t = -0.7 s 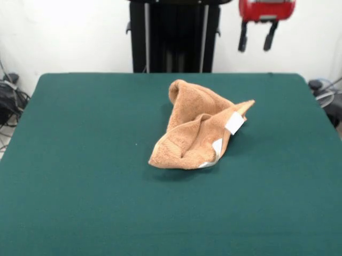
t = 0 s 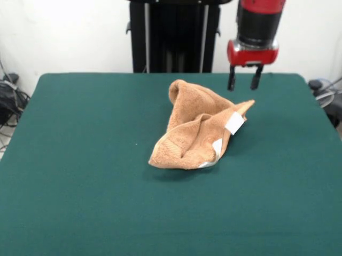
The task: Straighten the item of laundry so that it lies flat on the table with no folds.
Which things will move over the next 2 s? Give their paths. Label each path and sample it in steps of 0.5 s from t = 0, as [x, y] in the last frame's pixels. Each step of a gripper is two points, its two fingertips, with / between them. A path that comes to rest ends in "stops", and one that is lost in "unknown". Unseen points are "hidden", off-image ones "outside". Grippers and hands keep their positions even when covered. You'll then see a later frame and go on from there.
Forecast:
red robot gripper: [230, 90]/[253, 89] [226, 102]/[248, 101] [224, 107]/[245, 106] stops

